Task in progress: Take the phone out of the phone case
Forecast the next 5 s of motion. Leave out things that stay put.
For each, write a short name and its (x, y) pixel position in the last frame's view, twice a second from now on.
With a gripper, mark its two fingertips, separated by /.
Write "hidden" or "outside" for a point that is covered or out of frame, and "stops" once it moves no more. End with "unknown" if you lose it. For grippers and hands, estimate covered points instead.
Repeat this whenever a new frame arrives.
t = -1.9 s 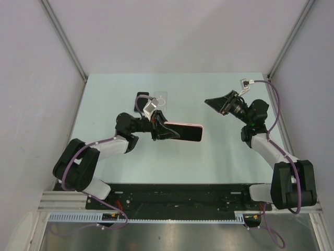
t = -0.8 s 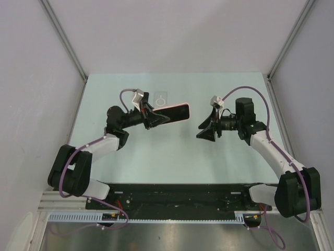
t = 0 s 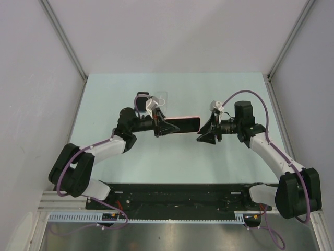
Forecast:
black phone: (182, 125) (184, 129) (185, 131) (186, 132) (186, 133) (187, 134) (187, 135) (188, 136) (188, 136) stops
pink phone case: (182, 125) (184, 129) (185, 131) (186, 132) (186, 133) (187, 134) (187, 134) (188, 135) (188, 136) stops
robot's left gripper: (180, 127)/(180, 128) (182, 131)/(182, 132) (182, 133)/(183, 134) (183, 134)/(183, 135) (183, 135)/(183, 136) (184, 135)/(184, 137) (184, 136)/(184, 138) (184, 137)/(184, 138) (185, 138)/(185, 139) (186, 141)/(186, 142) (186, 136)/(186, 138)
robot's right gripper: (197, 139)/(197, 132) (198, 139)/(198, 132) (198, 141)/(198, 136) (199, 142)/(199, 139) (199, 143)/(199, 140) (199, 144)/(199, 141) (200, 146)/(199, 142) (200, 146)/(200, 144) (200, 147)/(200, 144) (201, 149)/(200, 142) (202, 150)/(200, 141)

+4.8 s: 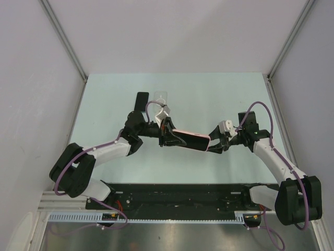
black phone: (190, 141) (189, 133) (190, 135) (190, 136) (191, 137) (191, 139) (192, 142) (193, 143) (193, 142) (193, 139) (192, 136)
pink phone case: (191, 140) (189, 133) (190, 134) (190, 135) (191, 137) (191, 139) (192, 141) (193, 142) (193, 141) (193, 138) (193, 135)
robot's left gripper: (187, 141)/(187, 142) (186, 134)/(186, 136) (186, 134)/(186, 136) (186, 137)/(186, 139) (188, 139)/(187, 141) (188, 142)/(188, 143) (189, 144)/(188, 146) (189, 145)/(189, 147) (189, 145)/(189, 147) (190, 140)/(189, 141) (189, 137)/(189, 138)
robot's right gripper: (202, 149)/(200, 141) (202, 149)/(200, 140) (200, 144)/(199, 141) (200, 146)/(200, 143) (201, 148)/(200, 145) (201, 150)/(201, 148) (201, 151)/(201, 149) (201, 152)/(201, 149) (201, 150)/(200, 148) (203, 147)/(203, 141) (205, 143)/(204, 137)

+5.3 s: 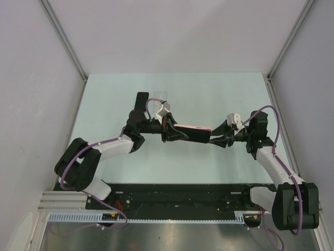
robot's right gripper: (206, 140)/(206, 134) (208, 132)/(209, 125) (207, 130)/(209, 122) (206, 132)/(207, 123) (206, 132)/(207, 124) (206, 132)/(207, 123) (206, 133)/(208, 124) (205, 132)/(207, 123) (205, 132)/(207, 123) (204, 131)/(206, 122) (202, 132)/(204, 124)

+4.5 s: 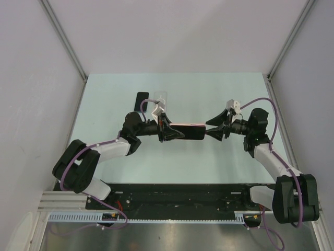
black phone: (187, 132) (187, 133) (186, 136) (185, 139) stops
pink phone case: (187, 131) (187, 132) (186, 135) (186, 137) stops
robot's left gripper: (185, 133)/(185, 134) (184, 134)/(185, 135) (183, 137)/(183, 138) (183, 139)/(183, 141) (182, 140)/(182, 141) (181, 140)/(181, 142) (180, 140)/(180, 141) (179, 137)/(179, 138) (178, 133)/(179, 137) (174, 125)/(177, 134) (167, 113)/(173, 129)
robot's right gripper: (203, 131)/(205, 123) (202, 132)/(204, 124) (199, 136)/(199, 128) (195, 140)/(194, 132) (193, 141)/(192, 133) (192, 141)/(191, 133) (190, 141)/(190, 135) (189, 136)/(189, 136) (189, 138)/(188, 138) stops

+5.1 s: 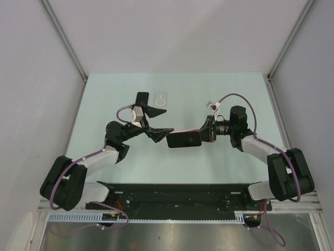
black phone: (184, 140) (185, 138) (186, 136) (187, 134) (187, 134) (187, 135) (188, 135) (188, 135) (188, 135) stops
pink phone case: (184, 138) (185, 136) (186, 135) (187, 133) (187, 133) (187, 133) (188, 134) (188, 134) (188, 134) (190, 134) (191, 133)
robot's left gripper: (166, 111)/(173, 127) (163, 105)/(173, 122) (176, 113)/(184, 131) (184, 120)/(191, 139) (189, 123)/(195, 142) (192, 125)/(197, 144) (192, 125)/(197, 144) (192, 127)/(196, 141) (193, 127)/(197, 141) (193, 126)/(198, 141) (193, 125)/(199, 139)
robot's right gripper: (191, 138)/(191, 137) (194, 133)/(194, 133) (194, 133)/(194, 133) (195, 133)/(195, 132) (195, 133)/(195, 133) (194, 133)/(195, 133) (194, 133)/(194, 133) (194, 134)/(194, 133) (195, 133)/(195, 133) stops

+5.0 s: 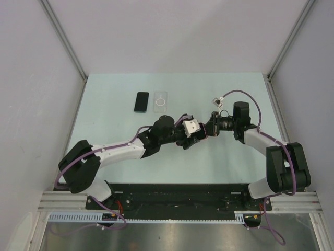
black phone: (190, 134) (190, 134) (190, 135) (190, 135) (190, 136) (189, 137) (188, 139) (188, 138) (188, 138) (188, 138) (179, 134)
pink phone case: (191, 133) (191, 133) (191, 134) (191, 134) (190, 135) (190, 136) (189, 138) (189, 137) (189, 137) (190, 136) (203, 126)
robot's left gripper: (193, 125)/(199, 139) (193, 125)/(199, 139) (192, 125)/(198, 140) (193, 126)/(198, 141) (192, 124)/(198, 143) (194, 126)/(199, 145) (194, 128)/(199, 146) (195, 130)/(199, 144) (194, 129)/(199, 143) (193, 129)/(198, 142) (188, 118)/(188, 118)
robot's right gripper: (197, 132)/(197, 131) (197, 132)/(197, 132) (197, 132)/(197, 132) (196, 133)/(197, 133) (196, 133)/(196, 133) (194, 135)/(194, 135) (193, 137)/(193, 137) (193, 136)/(193, 136) (194, 135)/(194, 135) (195, 135)/(195, 135) (207, 125)/(207, 125)

